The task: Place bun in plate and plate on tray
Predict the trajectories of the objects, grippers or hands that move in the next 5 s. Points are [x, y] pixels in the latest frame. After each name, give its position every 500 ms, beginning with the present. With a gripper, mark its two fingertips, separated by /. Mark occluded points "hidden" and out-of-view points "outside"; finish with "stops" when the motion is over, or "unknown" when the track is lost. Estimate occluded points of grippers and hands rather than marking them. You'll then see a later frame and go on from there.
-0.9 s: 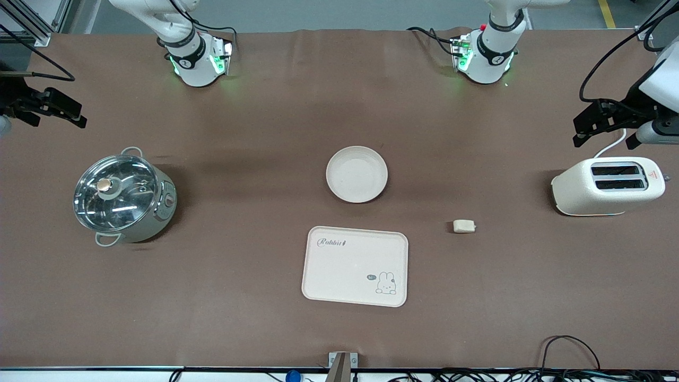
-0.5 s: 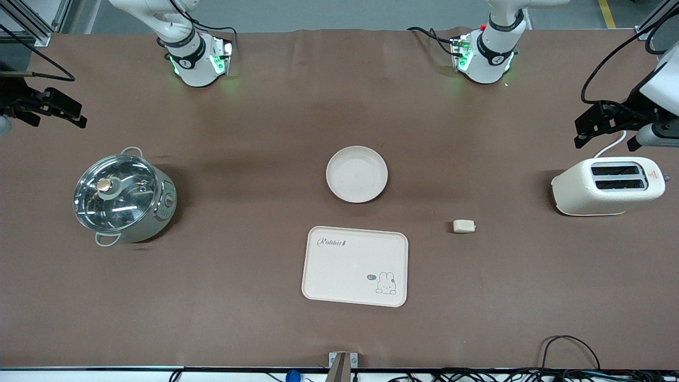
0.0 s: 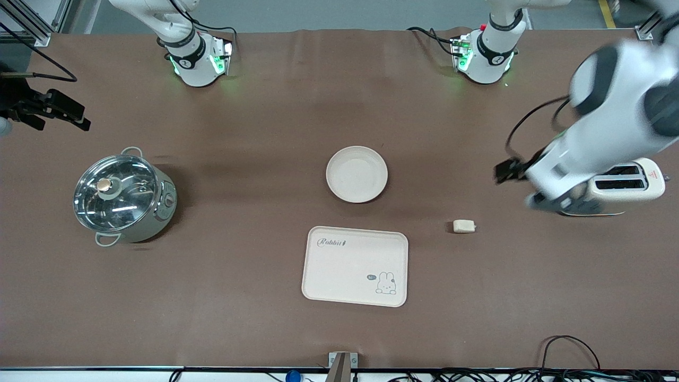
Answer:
small white bun: [464, 226] hidden hidden hidden hidden hidden hidden hidden hidden [353, 207] [353, 240]
round cream plate: [356, 174] [356, 174] [356, 174] [356, 174] [356, 174] [356, 174] [356, 174] [357, 176] [357, 178] [358, 190] [359, 220]
robot's left gripper: [500, 179]/[538, 183] [439, 222]/[466, 225] [442, 221]/[468, 224] [453, 217]/[462, 219] [451, 218]/[453, 219] [396, 197]/[398, 196] [356, 187]/[364, 184] [377, 204]/[404, 197] [482, 218]/[519, 216] [530, 155]/[577, 153] [578, 139]/[626, 136]
robot's right gripper: [45, 127]/[87, 127] [108, 167]/[145, 164] [183, 184]/[214, 182] [243, 192]/[270, 190] [288, 188]/[313, 186] [304, 177]/[329, 174] [310, 174]/[334, 172] [316, 176]/[331, 174] [326, 176]/[327, 176] [335, 185]/[336, 185] [332, 221]/[333, 222]

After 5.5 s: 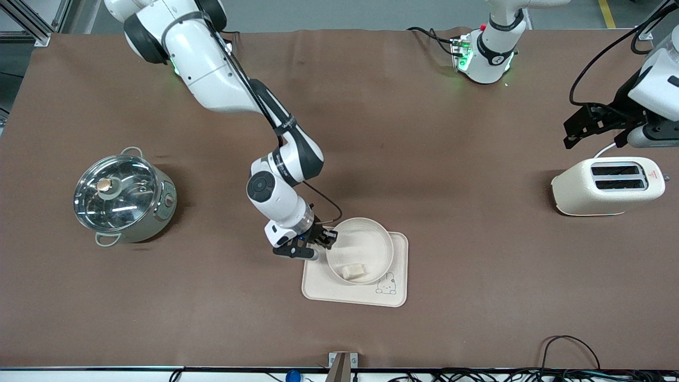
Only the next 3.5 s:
small white bun: [353, 272] [347, 280] stops
round cream plate: [360, 250] [354, 259] stops
robot's right gripper: [329, 247]/[330, 247] [323, 256]/[324, 256] [315, 258]/[326, 259] [293, 256]/[319, 259] [208, 253]/[237, 255] [121, 208]/[159, 208] [60, 157]/[103, 157] [13, 126]/[59, 127]

